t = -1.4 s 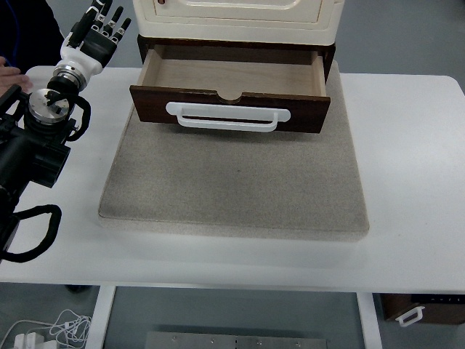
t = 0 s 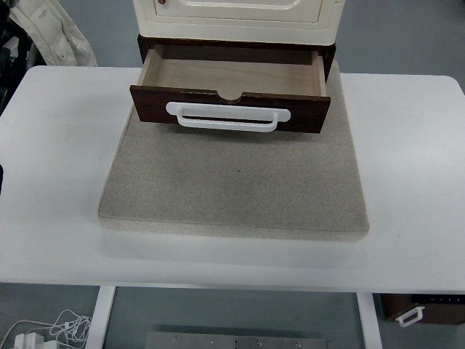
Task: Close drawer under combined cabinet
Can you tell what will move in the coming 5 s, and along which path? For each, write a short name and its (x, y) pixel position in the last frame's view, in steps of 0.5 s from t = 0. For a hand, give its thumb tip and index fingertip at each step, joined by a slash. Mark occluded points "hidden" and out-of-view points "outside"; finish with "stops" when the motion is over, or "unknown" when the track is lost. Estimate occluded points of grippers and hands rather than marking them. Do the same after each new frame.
dark wooden drawer with white handle: (231, 90) (231, 90) (231, 90) (231, 90) (231, 90) (231, 90) (232, 89) (233, 85) (233, 80) (234, 76) (235, 73)
black and white robot hand: outside outside outside outside (254, 199)/(304, 147) (237, 195)/(278, 149) (225, 185)/(261, 142) (222, 170)/(253, 127) (225, 157)/(251, 116) (227, 145)/(249, 102) (220, 135)/(239, 93)

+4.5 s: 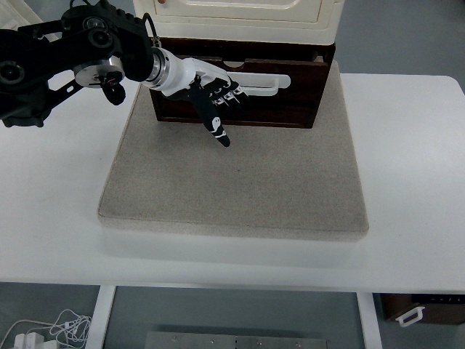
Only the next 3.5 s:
black and white robot hand: (227, 145)/(249, 103) (220, 135)/(239, 93) (219, 127)/(238, 86) (242, 119)/(268, 73) outside outside outside outside

